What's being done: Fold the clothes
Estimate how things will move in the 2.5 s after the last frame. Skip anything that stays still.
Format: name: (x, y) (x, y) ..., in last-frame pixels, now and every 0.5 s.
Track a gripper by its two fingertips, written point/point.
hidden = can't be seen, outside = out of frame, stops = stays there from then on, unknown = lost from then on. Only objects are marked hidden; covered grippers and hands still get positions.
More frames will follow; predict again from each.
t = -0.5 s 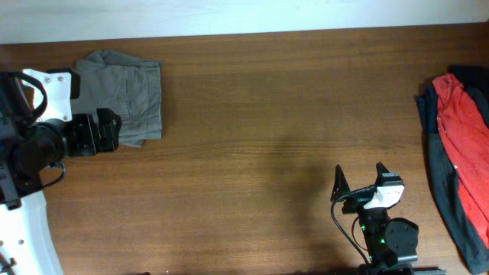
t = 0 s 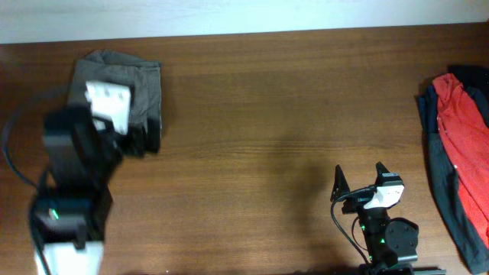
robot's left gripper: (109, 103)/(157, 112) (122, 167)/(167, 173) (128, 176)/(170, 179) stops

